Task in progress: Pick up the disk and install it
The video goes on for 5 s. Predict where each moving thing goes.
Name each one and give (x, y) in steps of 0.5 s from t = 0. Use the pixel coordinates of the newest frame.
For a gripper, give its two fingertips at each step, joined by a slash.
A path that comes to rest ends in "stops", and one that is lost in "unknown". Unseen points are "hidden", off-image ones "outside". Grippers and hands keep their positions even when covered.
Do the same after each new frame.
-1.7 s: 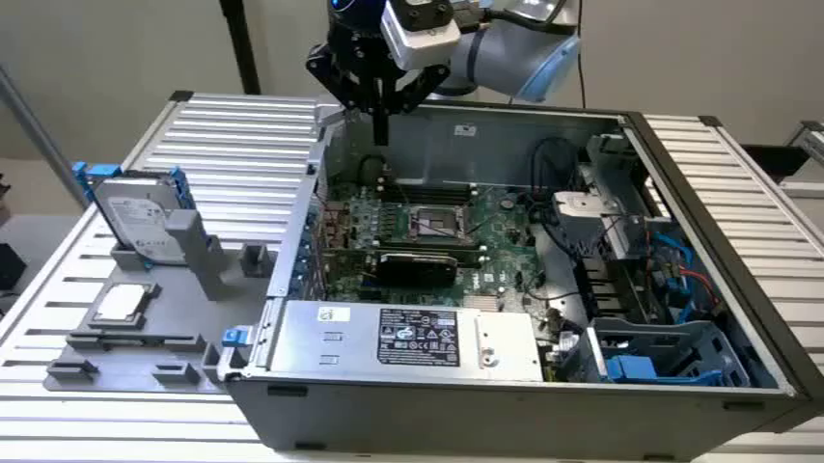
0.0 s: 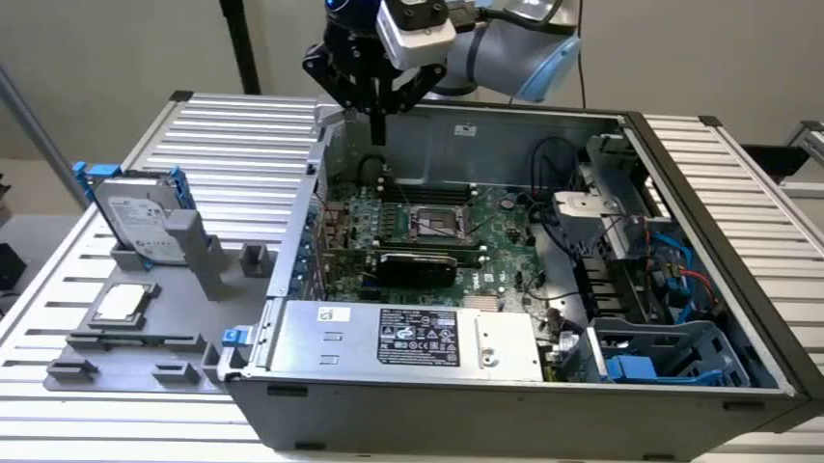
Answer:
gripper: (391, 124)/(391, 124) (373, 125)/(373, 125) (351, 126)/(351, 126) (329, 126)/(329, 126) (306, 125)/(306, 125) (283, 124)/(283, 124) (259, 124)/(259, 124) (235, 125)/(235, 125) (212, 128)/(212, 128) (188, 132)/(188, 132) (163, 136)/(163, 136)

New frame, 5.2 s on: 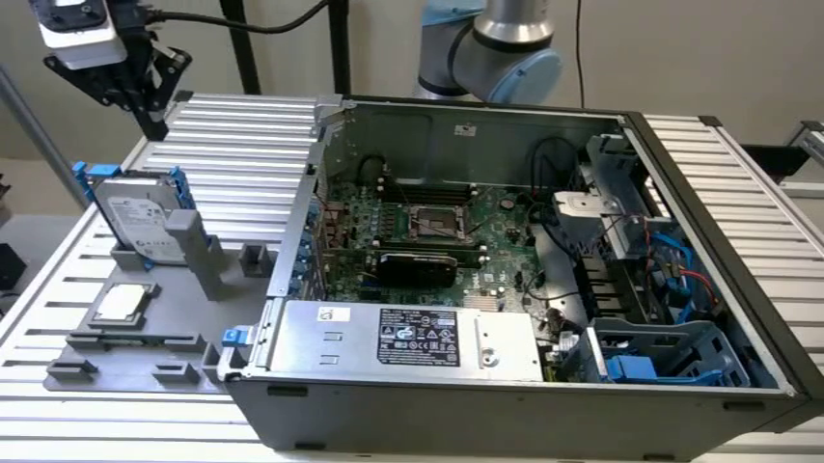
gripper: (153, 137)/(153, 137) (127, 141)/(127, 141) (100, 145)/(100, 145) (73, 149)/(73, 149) (64, 152)/(64, 152) (64, 153)/(64, 153) stops

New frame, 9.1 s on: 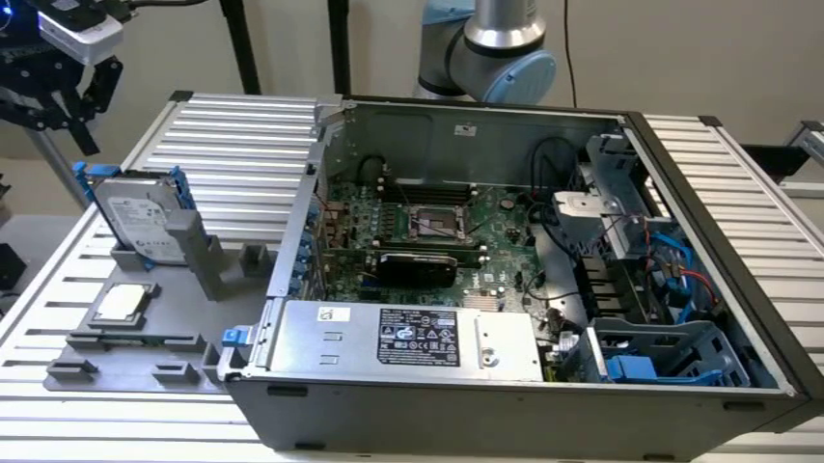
gripper: (64, 159)/(64, 159) (64, 159)/(64, 159) (63, 160)/(63, 160) (62, 160)/(62, 160) (63, 161)/(63, 161) (65, 161)/(65, 161) (66, 161)/(66, 161) (67, 162)/(67, 162) (68, 165)/(68, 165) (69, 166)/(69, 166) (74, 128)/(53, 188)

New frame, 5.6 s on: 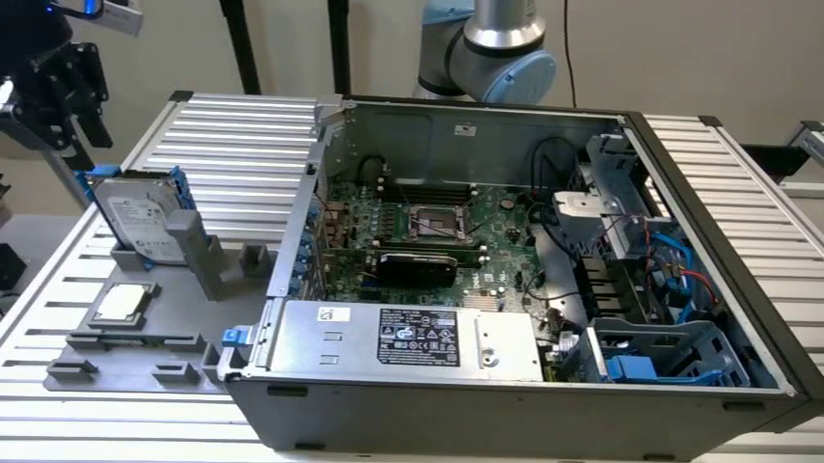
gripper: (74, 128)/(53, 189) (77, 133)/(56, 194) (81, 139)/(60, 199) (84, 143)/(62, 204) (88, 149)/(66, 210) (92, 155)/(70, 216) (95, 162)/(75, 222) (98, 168)/(79, 228) (99, 174)/(82, 233) stops

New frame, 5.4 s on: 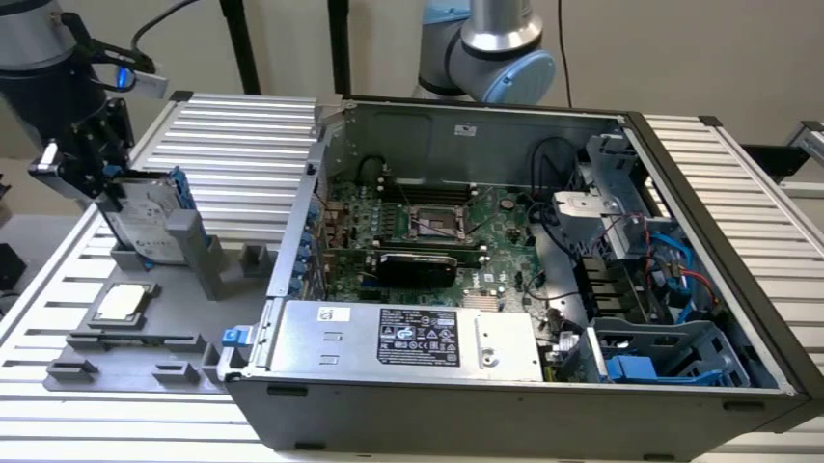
hard disk in blue caddy: (146, 216) (146, 214) (146, 214) (146, 216) (144, 217) (144, 217) (144, 217) (144, 217) (142, 213) (139, 207) (134, 195)
gripper: (100, 173)/(83, 232) (97, 209)/(97, 209) (97, 209)/(97, 209) (96, 213)/(96, 213) (96, 215)/(96, 215) (96, 215)/(96, 215) (96, 215)/(96, 215) (96, 215)/(96, 215) (93, 212)/(93, 212) (88, 203)/(88, 203) (79, 189)/(79, 189)

